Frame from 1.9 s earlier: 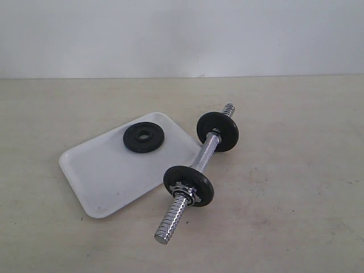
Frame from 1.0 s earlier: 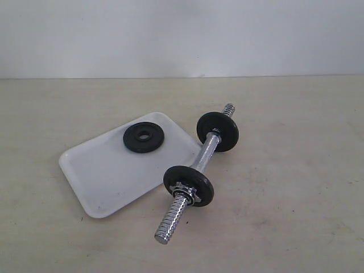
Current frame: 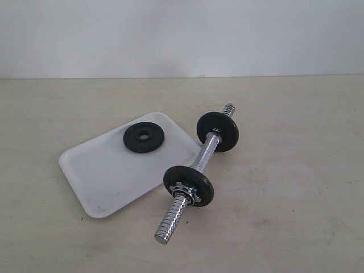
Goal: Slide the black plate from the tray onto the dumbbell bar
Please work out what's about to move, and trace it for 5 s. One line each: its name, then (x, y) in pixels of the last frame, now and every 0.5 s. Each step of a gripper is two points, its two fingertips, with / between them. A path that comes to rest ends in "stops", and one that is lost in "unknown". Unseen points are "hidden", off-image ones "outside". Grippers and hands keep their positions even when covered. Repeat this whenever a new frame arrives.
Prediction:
robot's left gripper: outside outside (2, 27)/(4, 28) (20, 11)/(23, 11) (110, 87)/(112, 88) (166, 67)/(169, 68) (192, 110)/(194, 111) (214, 116)/(216, 117) (217, 124)/(219, 125) (218, 143)/(261, 160) (193, 124)/(237, 145)

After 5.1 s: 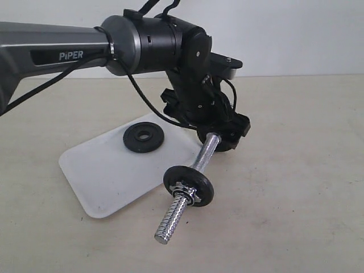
chrome dumbbell bar with black plates: (204, 157) (204, 157) (212, 161) (235, 175) (244, 179) (239, 177) (232, 174) (227, 171) (230, 172) (233, 174) (237, 176)
robot's left gripper: (194, 123)/(238, 144) (193, 140)/(235, 160) (212, 143)/(257, 164) (220, 159)/(265, 182) (226, 167)/(269, 192) (236, 153)/(277, 174) (230, 148)/(267, 172) (231, 150)/(266, 172) (228, 154)/(261, 177) stops

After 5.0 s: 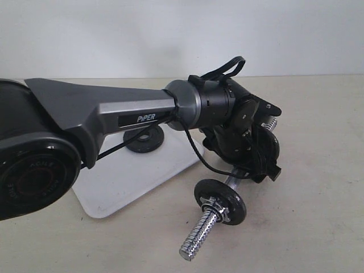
chrome dumbbell bar with black plates: (237, 176) (236, 175) (229, 171) (226, 169) (228, 169) (229, 167) (230, 164) (216, 168) (192, 178) (168, 187) (149, 193)
robot's left gripper: (229, 155)/(261, 179) (238, 162)/(255, 173) (241, 162)/(251, 169) (244, 164)/(254, 172) (247, 164)/(257, 173) (244, 166)/(254, 175) (251, 152)/(261, 161) (252, 143)/(262, 152) (250, 136)/(261, 145) (198, 174)/(207, 183) (180, 175)/(188, 184)

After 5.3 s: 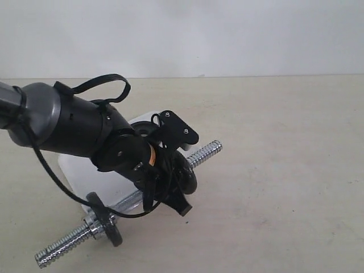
chrome dumbbell bar with black plates: (137, 197) (132, 195) (117, 188) (86, 182) (53, 171) (24, 150) (15, 140) (18, 138) (22, 138) (26, 138) (14, 164)
robot's left gripper: (170, 179)/(178, 189) (169, 176)/(177, 186) (143, 162)/(152, 170) (124, 162)/(132, 171) (67, 124)/(78, 132) (26, 97)/(41, 105) (25, 110)/(40, 117) (33, 108)/(47, 114) (40, 107)/(53, 113) (38, 109)/(52, 114) (19, 144)/(33, 149)

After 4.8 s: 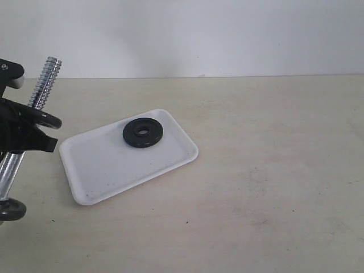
chrome dumbbell bar with black plates: (13, 160) (14, 171) (15, 169) (19, 169) (24, 169) (27, 171) (29, 170) (31, 170) stops
robot's left gripper: (27, 130)/(41, 135) (29, 143)/(42, 150) (34, 141)/(45, 150) (36, 140)/(45, 151) (50, 145)/(59, 157) (51, 145)/(61, 156) (51, 144)/(62, 154) stops
robot's right gripper: outside outside outside outside outside (342, 88)/(345, 88) (241, 103)/(243, 102) (172, 117)/(176, 115) (152, 109)/(195, 87) (136, 117)/(173, 100) (131, 127)/(167, 107)

